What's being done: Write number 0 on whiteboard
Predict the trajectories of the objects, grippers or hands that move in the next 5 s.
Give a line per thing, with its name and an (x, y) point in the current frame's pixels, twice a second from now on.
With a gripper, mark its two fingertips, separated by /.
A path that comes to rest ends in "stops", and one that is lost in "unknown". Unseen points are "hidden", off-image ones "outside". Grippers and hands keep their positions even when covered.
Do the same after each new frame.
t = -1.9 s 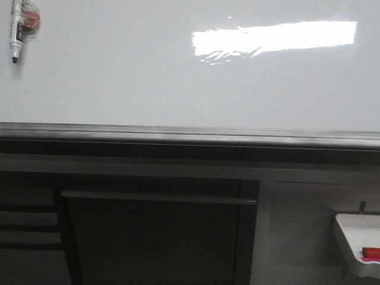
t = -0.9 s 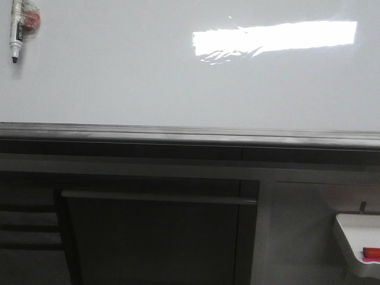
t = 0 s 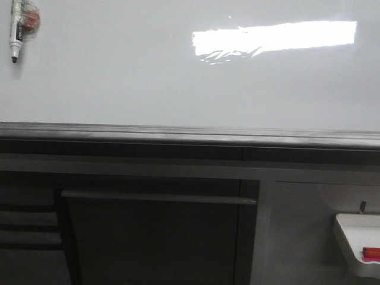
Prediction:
black-tipped marker with taped red magnet: (20, 25) (20, 25) (20, 25) (20, 25) (20, 25) (20, 24) (12, 14) (57, 16) (124, 25) (144, 26) (150, 26)
left gripper: outside outside outside outside outside (28, 41)/(4, 40) (7, 33)/(1, 31) (38, 41)/(29, 30) (91, 61)/(77, 44) (104, 68)/(89, 49) (109, 68)/(94, 50)
right gripper: outside outside outside outside outside outside outside outside (323, 13)/(308, 0) (261, 4)/(244, 0) (227, 2)/(213, 0)

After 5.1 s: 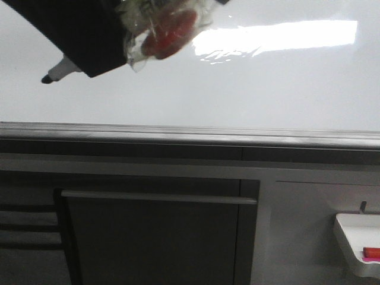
black-tipped marker with taped red magnet: (151, 26) (153, 24) (155, 24) (187, 21) (240, 16) (292, 11) (247, 38) (239, 77) (230, 69) (247, 43) (275, 12)
right gripper: (222, 2)/(208, 0) (229, 12)/(214, 0) (232, 14)/(216, 0) (256, 15)/(242, 1) (294, 14)/(284, 1) (332, 14)/(325, 2) (275, 41)/(263, 31) (263, 75)/(252, 65) (253, 66)/(242, 57) (271, 37)/(259, 27) outside

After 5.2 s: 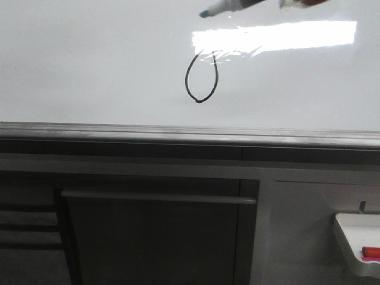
black-tipped marker with taped red magnet: (285, 1) (285, 9) (264, 5) (214, 2) (71, 1) (21, 8) (41, 25) (57, 39) stops
left gripper: outside (185, 49)/(187, 18) (202, 34)/(195, 9) (199, 18)/(185, 2) (109, 11)/(97, 4) (12, 33)/(4, 22) (39, 46)/(26, 26) (58, 52)/(39, 22) outside outside outside

